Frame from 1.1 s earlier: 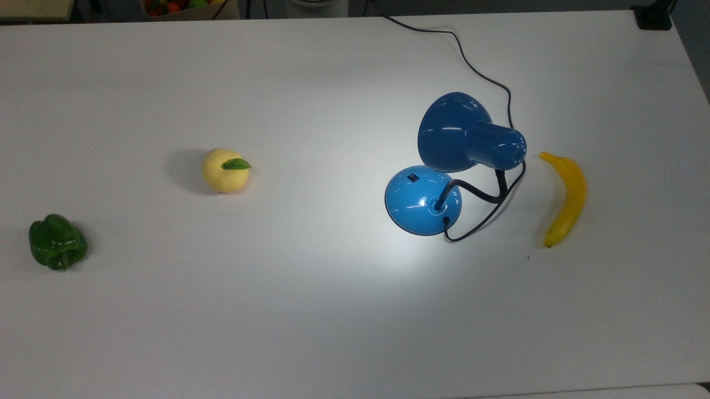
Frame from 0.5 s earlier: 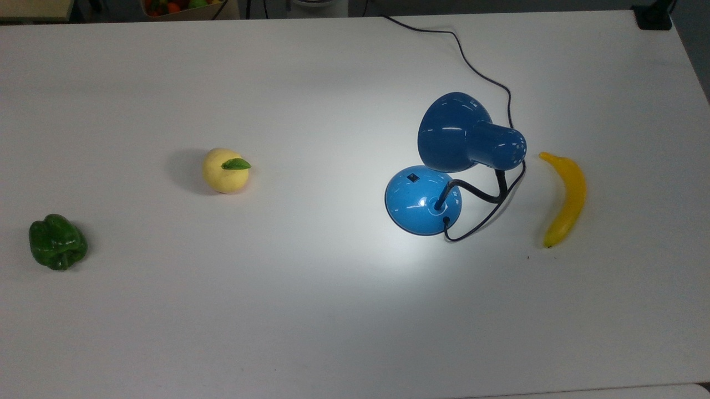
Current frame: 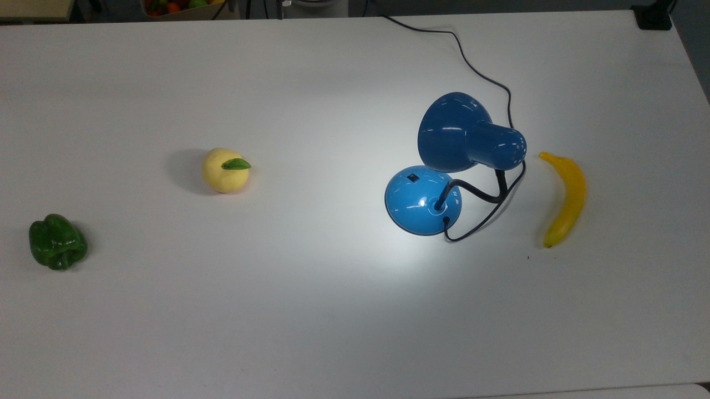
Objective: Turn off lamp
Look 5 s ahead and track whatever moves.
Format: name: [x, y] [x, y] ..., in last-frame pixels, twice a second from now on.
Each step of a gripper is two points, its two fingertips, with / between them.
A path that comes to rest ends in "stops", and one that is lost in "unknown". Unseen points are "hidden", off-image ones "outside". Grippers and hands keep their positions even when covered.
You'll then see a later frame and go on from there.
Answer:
black robot gripper: outside [254, 17]/[260, 17] [274, 33]/[279, 33] [315, 79]/[320, 79] [343, 123]/[348, 123] [367, 148]/[373, 147] [390, 165]/[395, 164] [400, 170]/[406, 169] [410, 180]/[416, 178] stops

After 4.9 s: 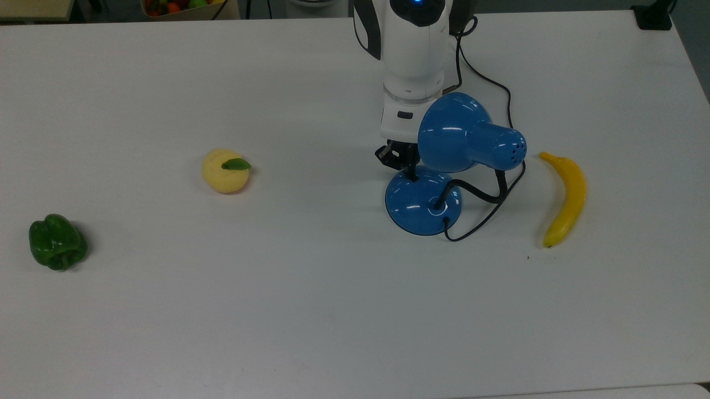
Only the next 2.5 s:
black robot gripper: [410, 181]/[416, 180] [394, 153]/[399, 152] [350, 122]/[355, 121] [288, 65]/[294, 65] [257, 25]/[263, 25] outside

